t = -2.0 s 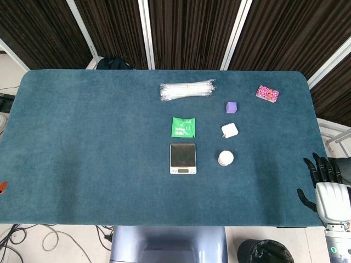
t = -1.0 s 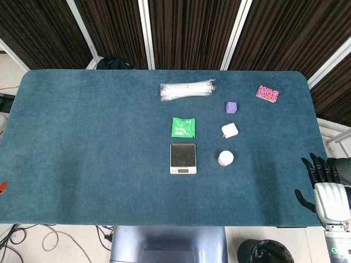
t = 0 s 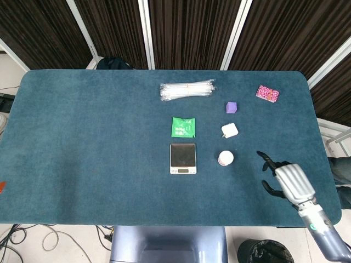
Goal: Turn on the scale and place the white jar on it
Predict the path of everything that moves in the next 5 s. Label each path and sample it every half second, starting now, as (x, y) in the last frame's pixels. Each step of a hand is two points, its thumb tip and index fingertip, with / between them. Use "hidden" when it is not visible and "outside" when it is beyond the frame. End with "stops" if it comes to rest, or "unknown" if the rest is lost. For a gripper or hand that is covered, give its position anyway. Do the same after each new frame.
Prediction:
right robot hand: (263, 181)/(257, 152) (229, 182)/(210, 156) (203, 183)/(183, 164) (196, 186)/(177, 170) (189, 184)/(172, 170) (188, 183)/(171, 170) (189, 185)/(172, 171) (189, 185)/(172, 172) (189, 185)/(172, 172) (189, 185)/(172, 172) (190, 177)/(174, 160)
human hand: outside outside outside outside outside outside outside outside (346, 127)/(341, 123) (333, 122)/(327, 118) (331, 120)/(325, 117)

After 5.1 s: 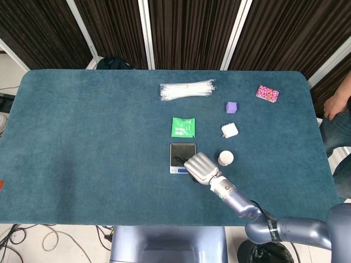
white jar: (225, 158) hidden (225, 158) (225, 158) (225, 158) (224, 156) (211, 153) (190, 155) (182, 155) stops
right robot hand: (190, 175)/(174, 157) (198, 161)/(184, 136) (213, 164)/(201, 140) (222, 166)/(211, 143) (224, 166)/(215, 147) (224, 164)/(218, 150) (212, 161)/(204, 147) (192, 162)/(183, 148) (185, 163)/(174, 145) (196, 161)/(182, 135) (244, 151)/(239, 119)

